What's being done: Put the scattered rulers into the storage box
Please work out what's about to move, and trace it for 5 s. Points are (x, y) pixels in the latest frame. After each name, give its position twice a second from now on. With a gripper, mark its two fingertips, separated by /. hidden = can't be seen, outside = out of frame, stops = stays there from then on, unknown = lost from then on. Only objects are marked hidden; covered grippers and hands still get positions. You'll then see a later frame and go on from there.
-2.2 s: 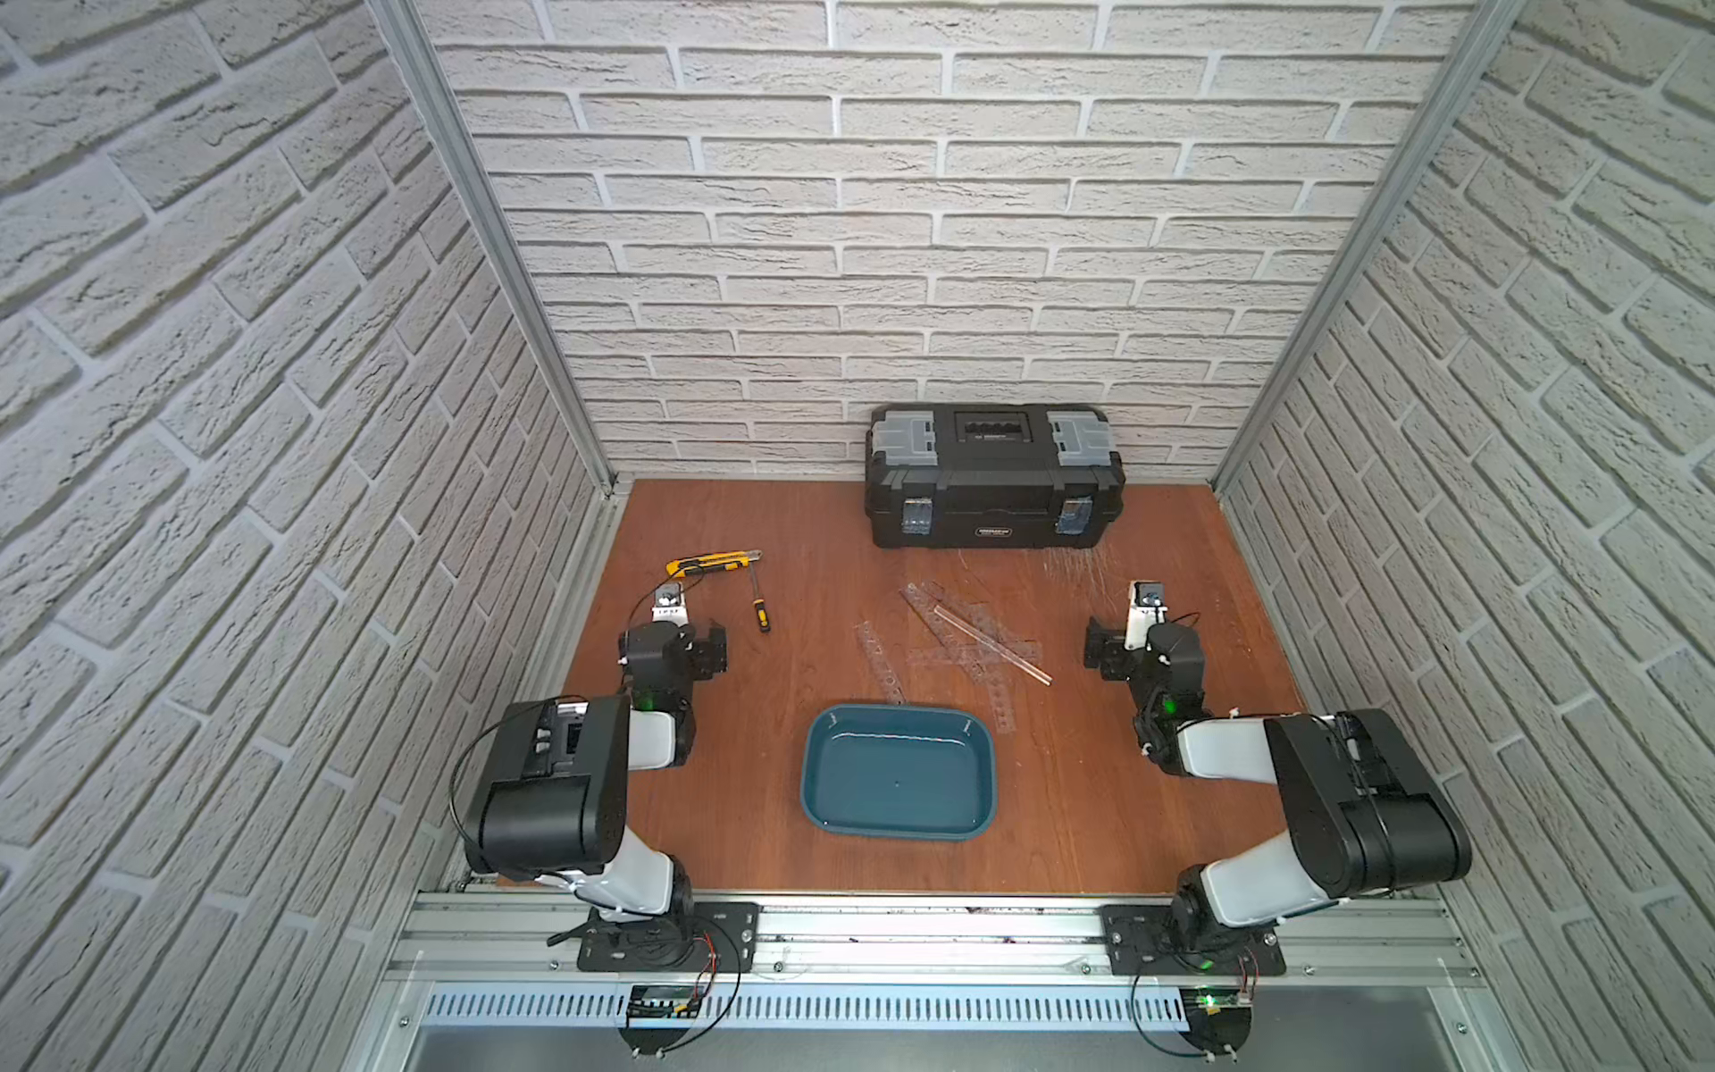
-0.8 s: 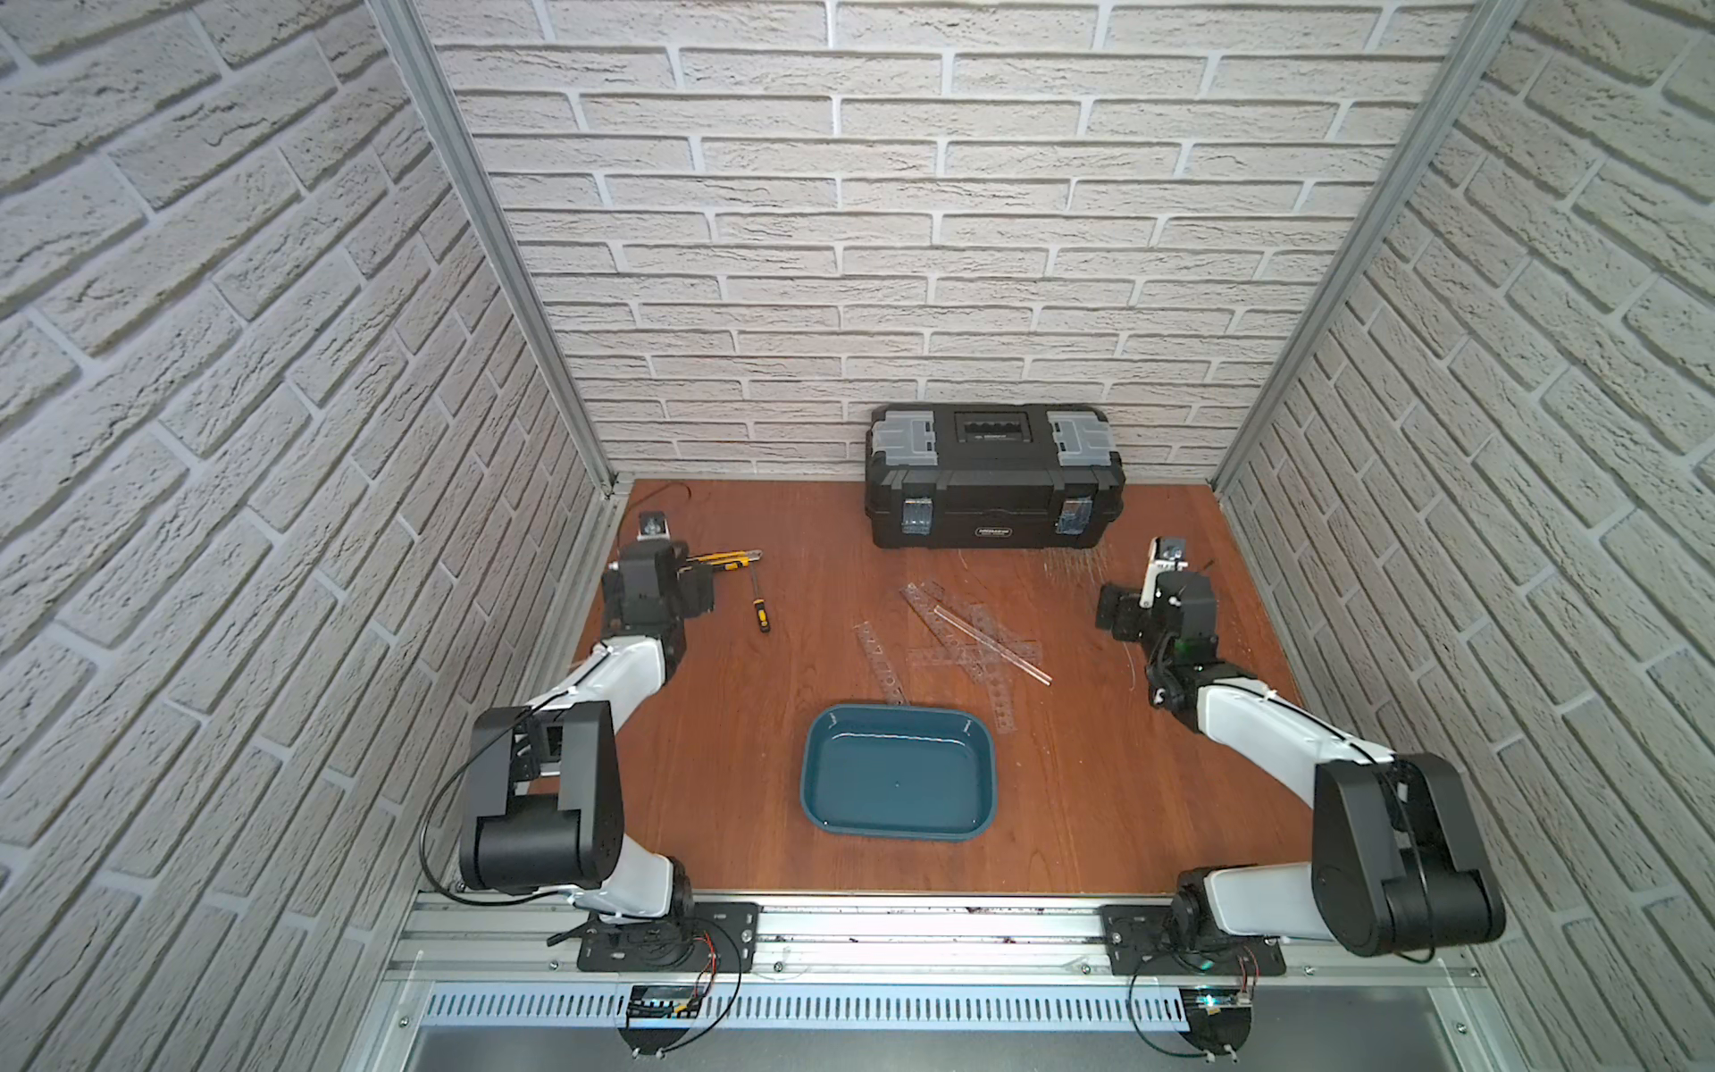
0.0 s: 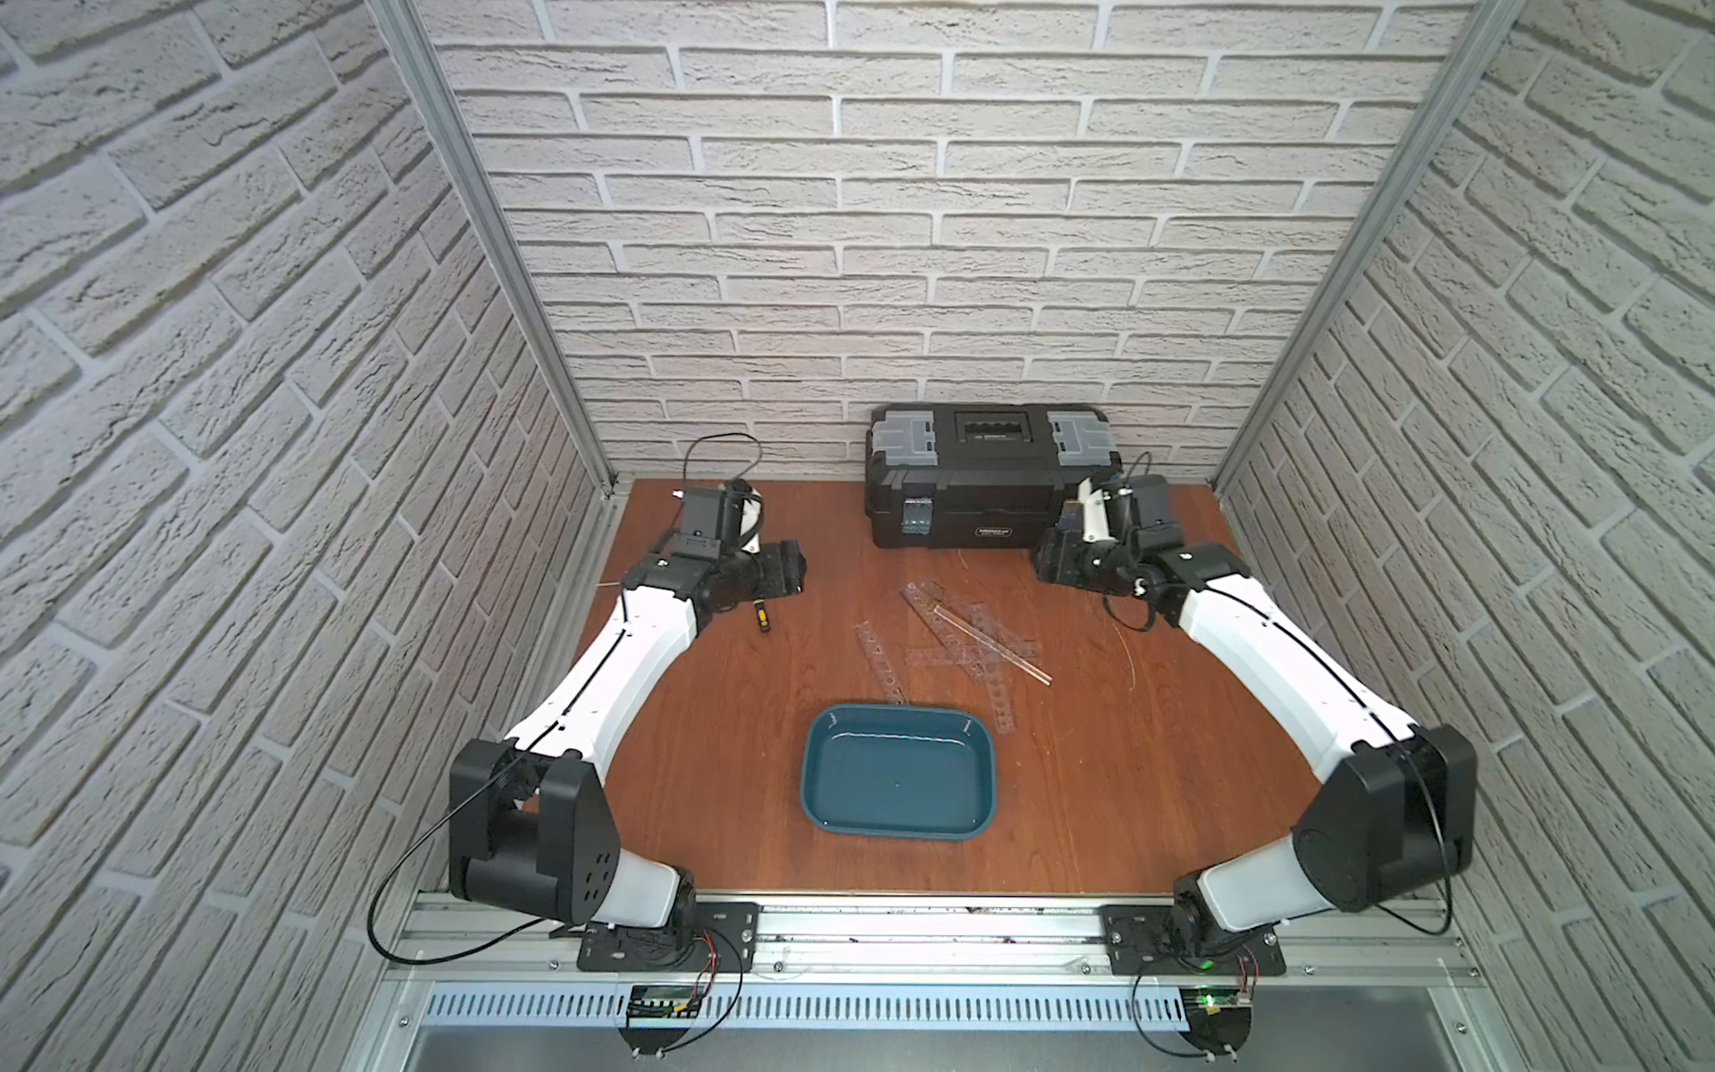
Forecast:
long clear stencil ruler: (994, 670) (994, 670) (994, 670) (994, 670) (994, 670) (994, 670) (990, 669) (991, 657) (1002, 631) (959, 704) (935, 759)
left gripper: (804, 584)/(801, 555) (840, 624)/(839, 597) (838, 636)/(836, 609) (836, 638)/(836, 612) (836, 639)/(836, 614) (836, 641)/(836, 614) (836, 641)/(836, 614) (833, 637)/(832, 609) (826, 628)/(823, 598) (771, 627)/(764, 598) (746, 637)/(738, 607)
right gripper: (1040, 547)/(1037, 574) (967, 589)/(972, 615) (959, 601)/(968, 626) (957, 599)/(967, 622) (956, 598)/(968, 618) (957, 600)/(970, 619) (962, 608)/(973, 622) (969, 601)/(977, 609) (973, 563)/(981, 571) (902, 651)/(912, 659) (861, 724)/(872, 732)

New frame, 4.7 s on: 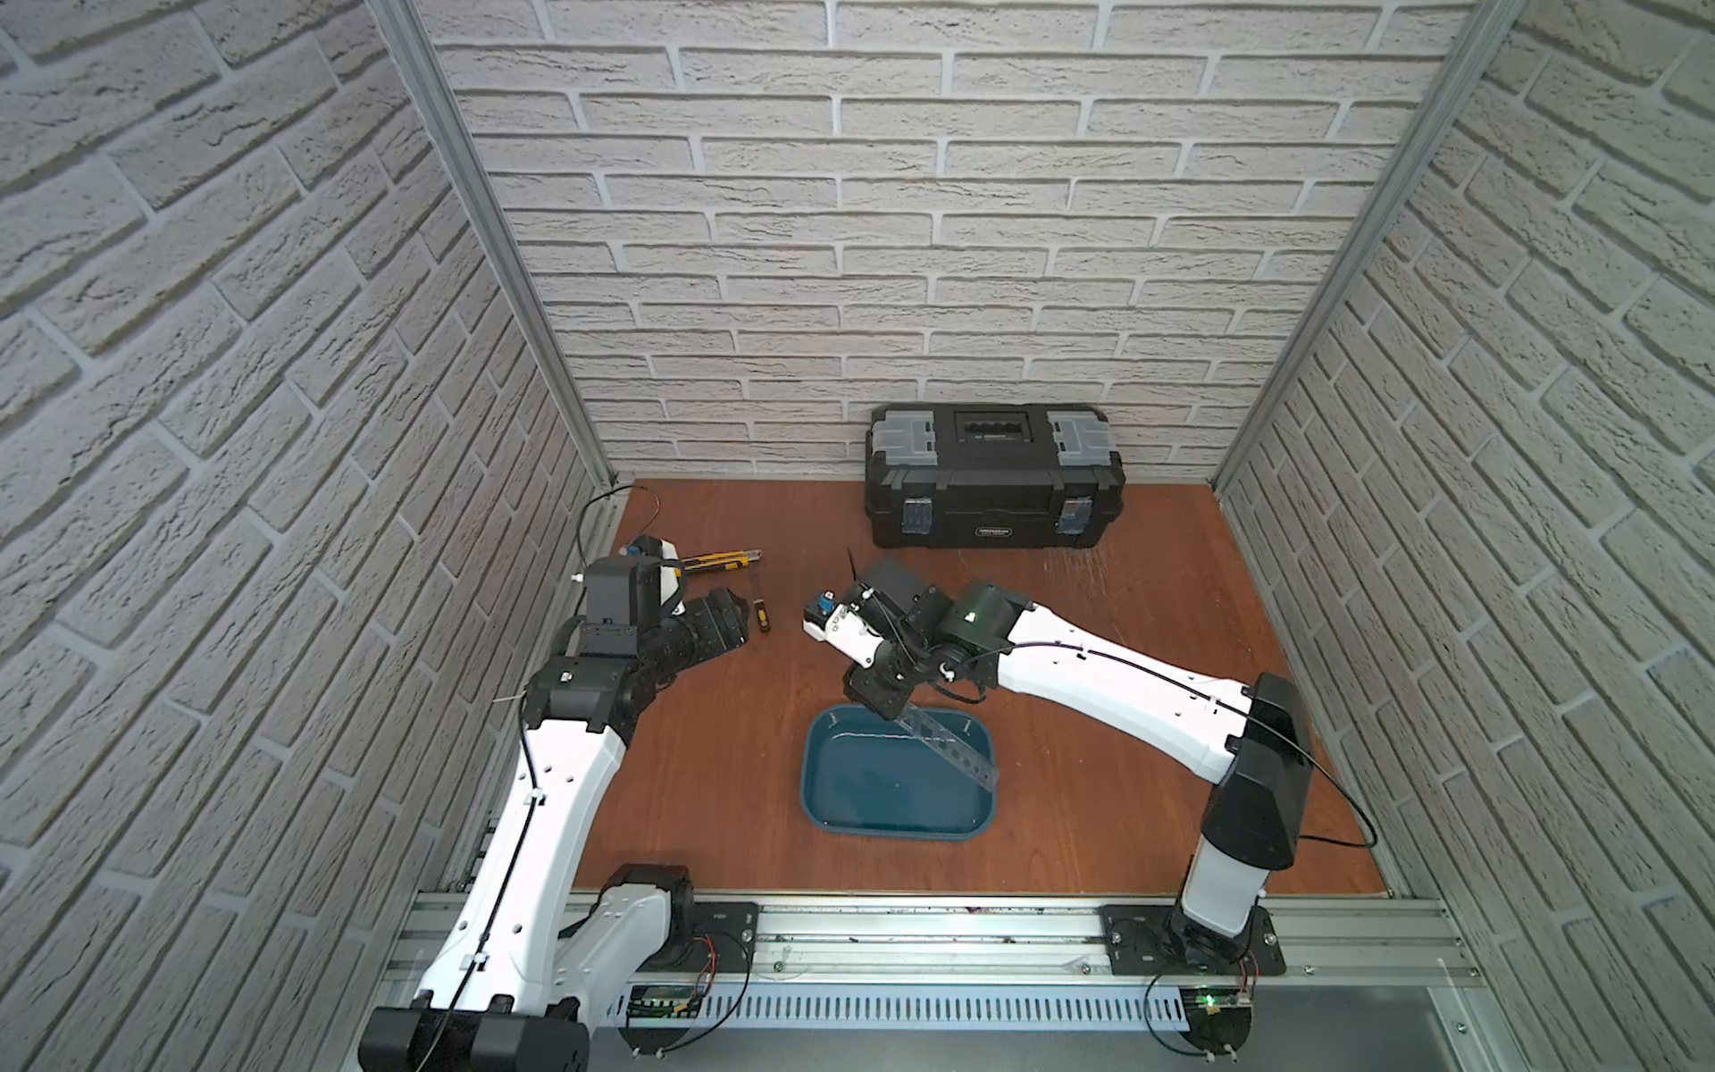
long clear stencil ruler: (943, 745) (929, 769) (917, 777) (919, 792) stops
left gripper: (750, 632)/(742, 603) (743, 640)/(735, 610) (730, 646)/(719, 614) (726, 648)/(718, 619) (726, 649)/(718, 619) (726, 649)/(718, 619) (782, 592)/(782, 560) (876, 571)/(890, 539) (941, 600)/(959, 576) (981, 670)/(1005, 651) (983, 667)/(1010, 649)
right gripper: (871, 699)/(882, 708) (854, 740)/(865, 748) (835, 748)/(845, 756) (846, 770)/(857, 778) (831, 766)/(863, 783) (833, 753)/(863, 769) (922, 616)/(941, 654) (1032, 582)/(1040, 622) (1075, 603)/(1075, 638) (1069, 624)/(1072, 659) (1083, 646)/(1085, 683)

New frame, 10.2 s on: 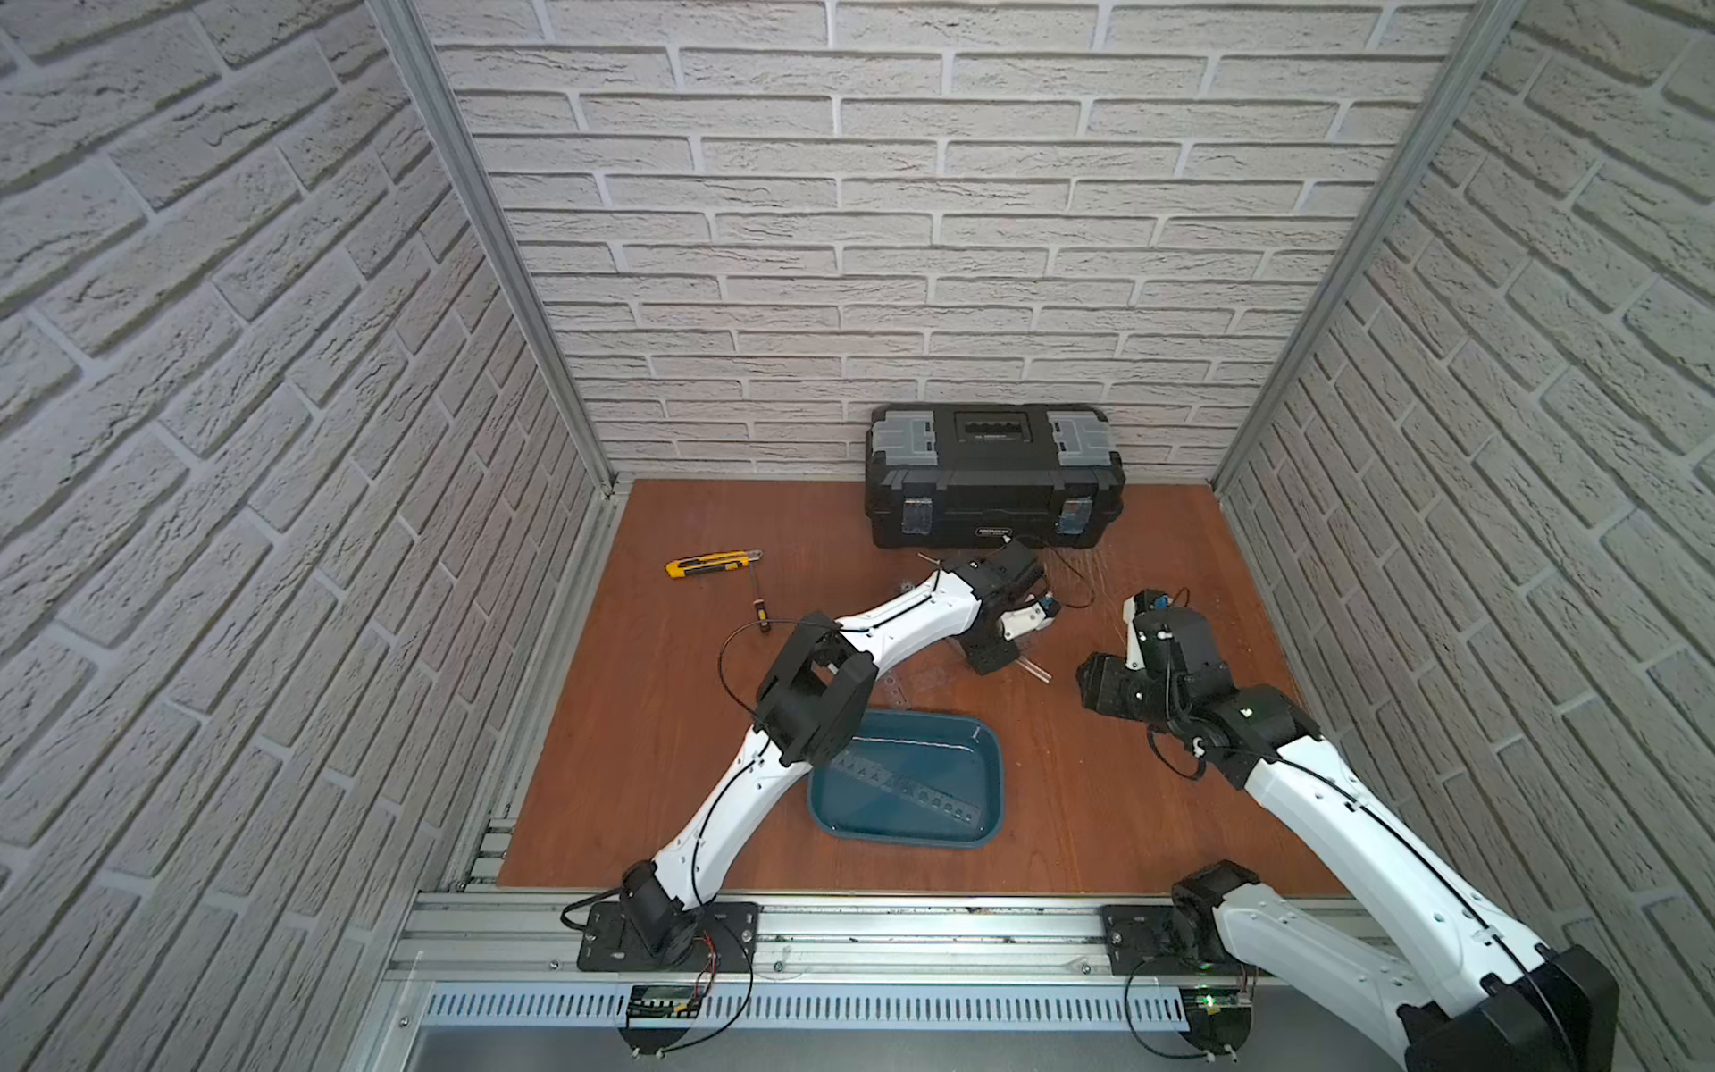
clear stencil ruler: (959, 667) (952, 670) (946, 657) (938, 649) (916, 659) (898, 718) (887, 764) (895, 775) stops
left gripper: (989, 673)/(1013, 657) (991, 670)/(1008, 659) (991, 657)/(1008, 647) (983, 651)/(1000, 641) (957, 667)/(973, 657) (941, 732)/(957, 724) (925, 777)/(941, 769) (931, 789)/(950, 780) (917, 792)/(954, 775) (902, 734)/(935, 712) (877, 630)/(897, 605)
right gripper: (1080, 665)/(1083, 702) (1082, 670)/(1085, 705) (1083, 673)/(1085, 710) (1083, 673)/(1085, 710) (1080, 673)/(1085, 710) (1088, 675)/(1091, 713) (1083, 694)/(1088, 732) (1080, 702)/(1088, 740) (1077, 701)/(1085, 739) (1069, 691)/(1077, 727) (1031, 645)/(1037, 676)

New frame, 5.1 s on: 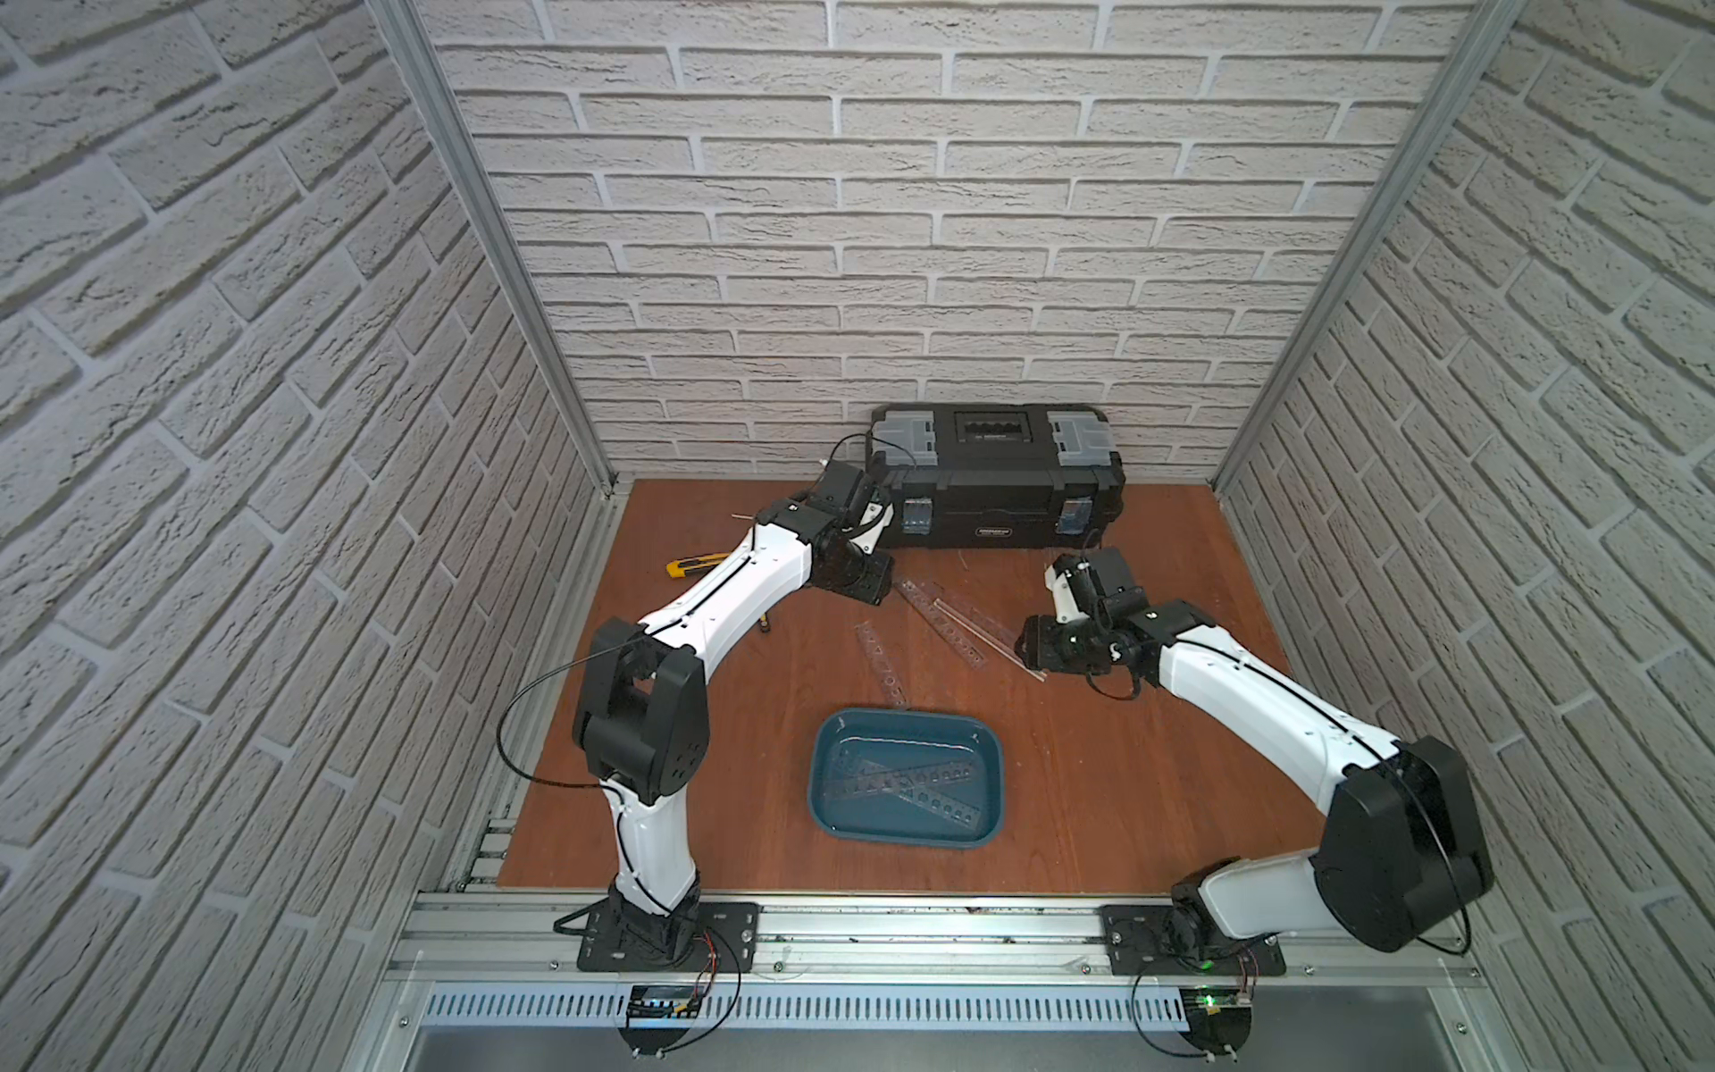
short clear ruler: (882, 662) (882, 662) (882, 662) (882, 662) (882, 662) (882, 662) (882, 662) (883, 663) (886, 664) (922, 678) (967, 694)
left gripper: (871, 603)/(887, 576) (860, 617)/(873, 591) (850, 632)/(858, 605) (841, 642)/(846, 616) (829, 645)/(831, 619) (815, 647)/(816, 620) (807, 647)/(807, 621) (802, 649)/(801, 622) (799, 649)/(797, 622) (811, 644)/(809, 618) (826, 639)/(826, 612)
right gripper: (1021, 632)/(1026, 662) (987, 634)/(997, 664) (954, 636)/(967, 666) (921, 636)/(937, 666) (892, 631)/(910, 663) (872, 631)/(891, 662) (853, 639)/(871, 668) (848, 649)/(865, 674) (854, 657)/(868, 675) (889, 670)/(902, 686) (931, 683)/(944, 699)

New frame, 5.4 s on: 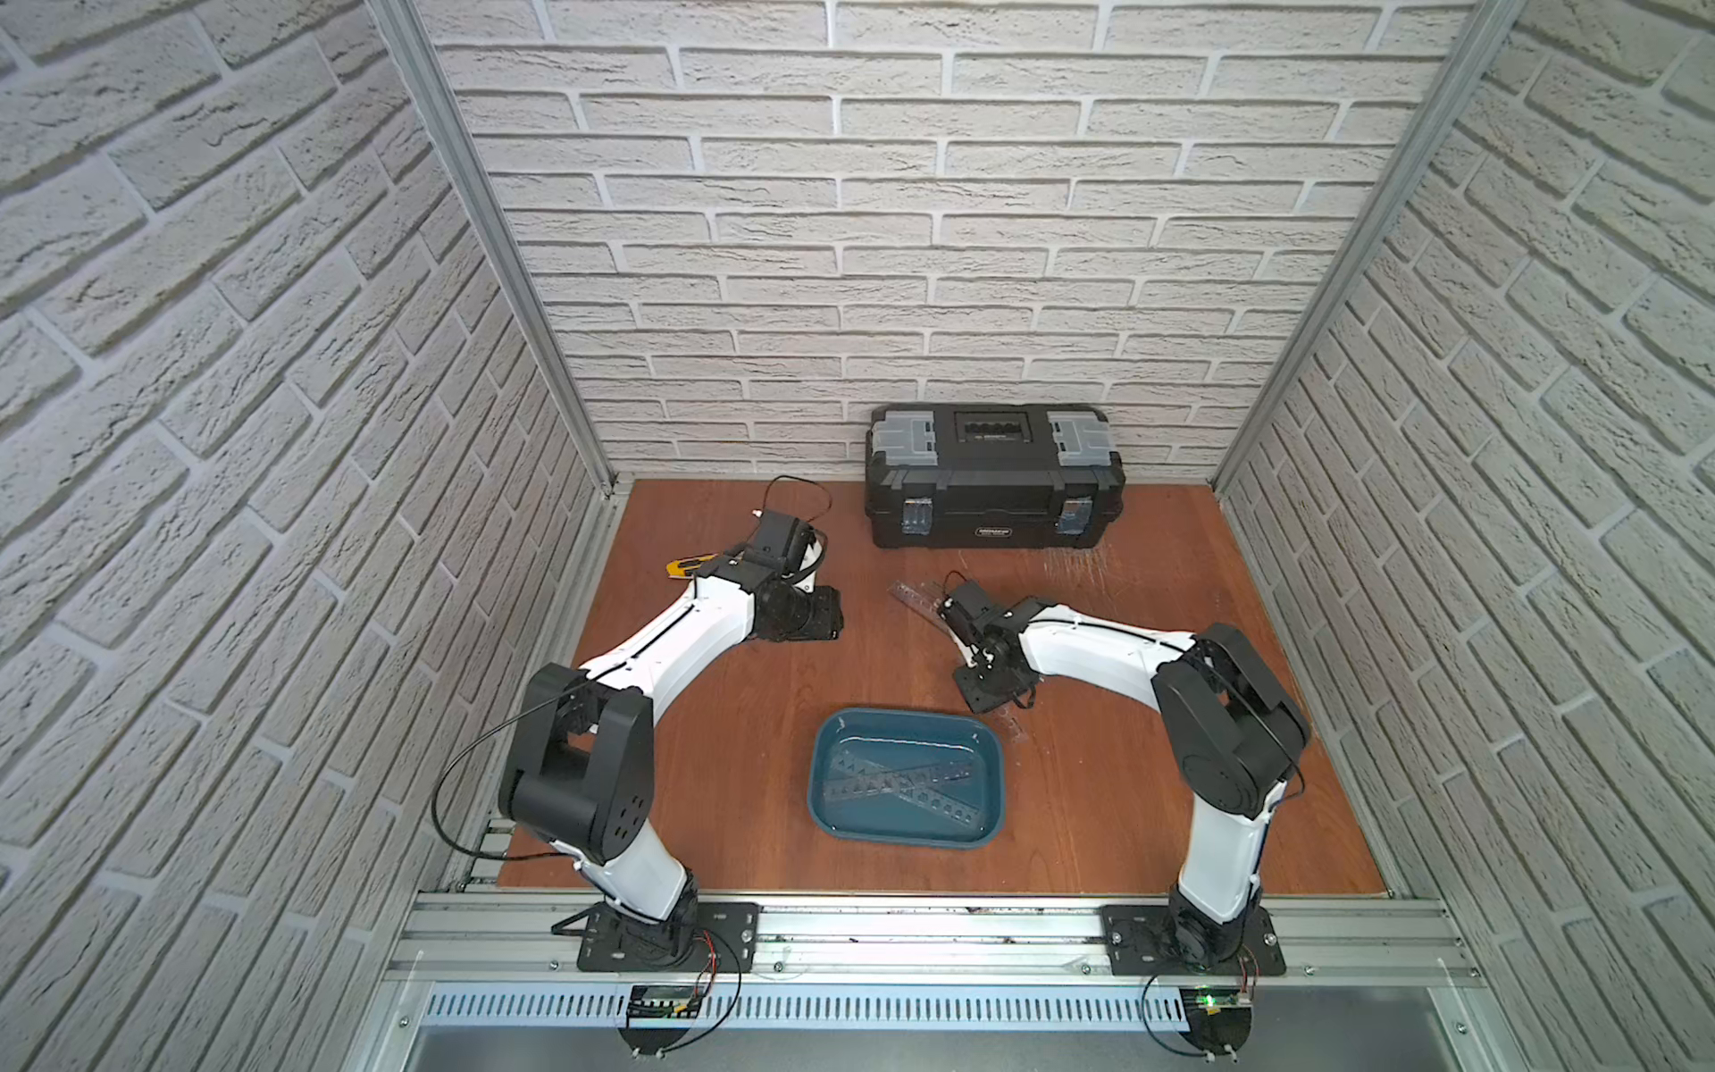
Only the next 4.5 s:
left gripper: (839, 635)/(839, 608) (887, 631)/(890, 606) (927, 640)/(934, 616) (962, 657)/(971, 633) (993, 659)/(1002, 636) (1004, 659)/(1012, 638) (1003, 666)/(1011, 645) stops
right gripper: (965, 694)/(978, 710) (978, 692)/(993, 720) (994, 704)/(1005, 736) (1011, 725)/(1013, 757) (1017, 737)/(1014, 769) (1015, 732)/(1010, 763) (1012, 729)/(1009, 758) (1006, 720)/(1004, 748) (998, 705)/(998, 730) (1012, 704)/(1010, 731)

